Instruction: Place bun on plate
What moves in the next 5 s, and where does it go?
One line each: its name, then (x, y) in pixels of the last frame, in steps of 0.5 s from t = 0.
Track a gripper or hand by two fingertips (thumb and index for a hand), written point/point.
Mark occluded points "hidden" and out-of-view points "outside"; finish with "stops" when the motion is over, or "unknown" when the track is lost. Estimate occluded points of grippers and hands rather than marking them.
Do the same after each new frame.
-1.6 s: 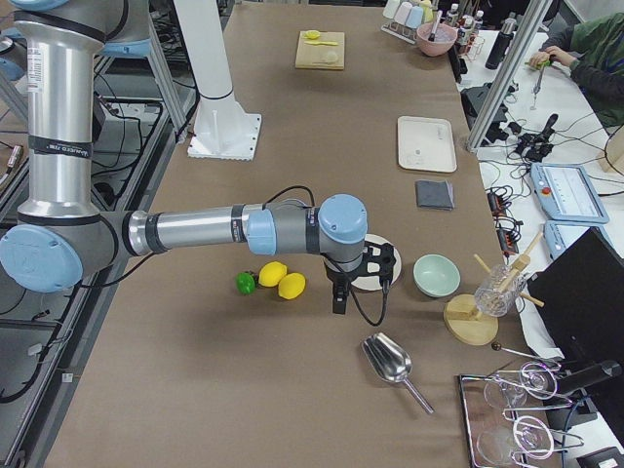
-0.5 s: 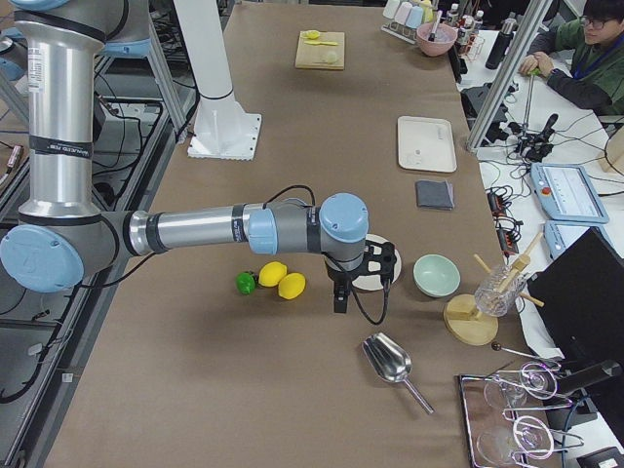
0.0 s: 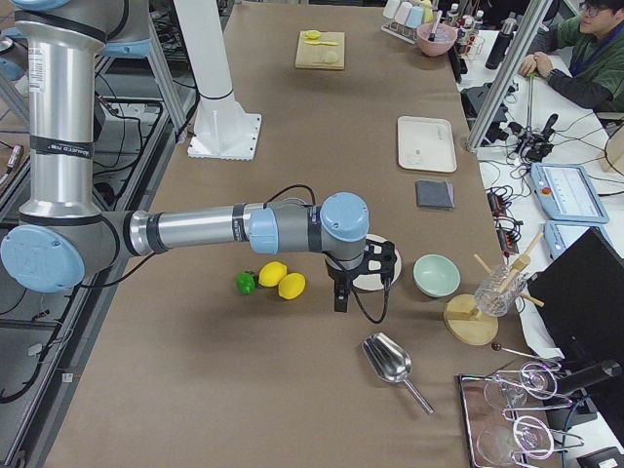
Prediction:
round cream plate: (369, 262) (369, 262) (369, 262) (369, 262) (369, 262) (369, 262) (369, 262) (369, 262) (369, 258) (371, 248) (371, 221)
robot's left gripper: outside outside outside outside outside/(366, 0) outside/(366, 7) stops
robot's right gripper: (345, 271)/(342, 305) (346, 269)/(344, 303) (346, 268)/(344, 302) (353, 256)/(353, 289) (362, 248)/(363, 279) (368, 265)/(368, 293) (363, 269)/(363, 296) (358, 270)/(358, 296) (359, 286)/(359, 293) (364, 277)/(364, 279) (369, 244)/(369, 246)

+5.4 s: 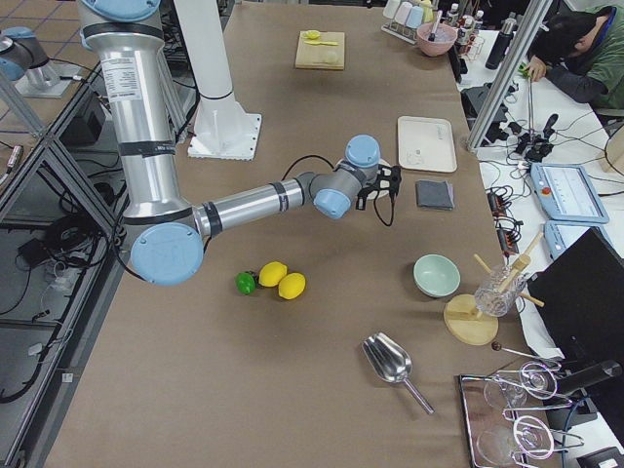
round cream plate: (368, 180) (360, 164) (352, 147) (346, 135) (345, 135) stops
robot's left gripper: (368, 3)/(367, 10) (364, 18)/(364, 25) (358, 29)/(358, 38) (353, 34)/(353, 43) (346, 43)/(346, 52) (337, 44)/(336, 54) (333, 48)/(333, 57) (331, 52)/(330, 61) (330, 58)/(330, 62) (331, 58)/(331, 59) (338, 54)/(338, 55)
robot's right gripper: (363, 199)/(363, 200) (354, 172)/(354, 173) (347, 154)/(346, 155) (340, 149)/(340, 150) (340, 149)/(340, 150) (339, 149)/(339, 150) (339, 145)/(337, 152) (341, 136)/(336, 154) (348, 133)/(343, 153) (355, 130)/(348, 149) (363, 138)/(356, 158)

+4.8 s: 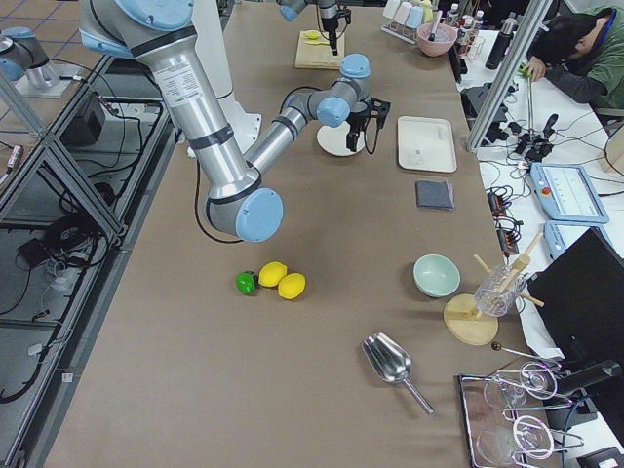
small pale bun: (335, 54) (346, 53) (349, 65) (350, 79) (344, 98) (339, 116) (333, 135) stops
robot's left gripper: (334, 56)/(334, 57) (346, 54)/(346, 56) (358, 57)/(359, 60) (349, 80)/(350, 83) (343, 104)/(344, 107) (340, 126)/(341, 129) (333, 133)/(334, 138) (331, 132)/(332, 141) (346, 110)/(346, 123) (371, 60)/(369, 72) (383, 18)/(380, 30)
robot's right gripper: (361, 132)/(353, 151) (363, 152)/(357, 171) (366, 185)/(362, 205) (357, 240)/(358, 266) (352, 263)/(354, 293) (351, 263)/(353, 294) (352, 262)/(354, 293) (351, 263)/(352, 294) (349, 264)/(351, 294) (344, 272)/(343, 304) (340, 279)/(338, 312)

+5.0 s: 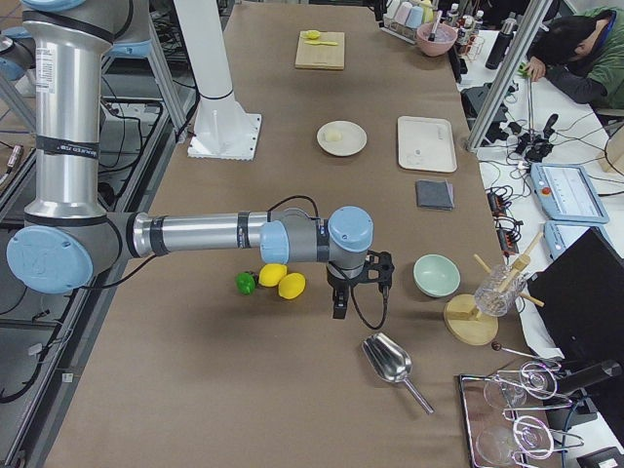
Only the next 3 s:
hand on the right: (535, 62)/(532, 59) (535, 62)/(532, 59) (535, 62)/(532, 59) (536, 61)/(533, 58) (538, 60)/(533, 57) (542, 55)/(535, 55) (548, 47)/(538, 53)
robot's left gripper: (383, 16)/(380, 29) outside/(371, 9) outside outside stops

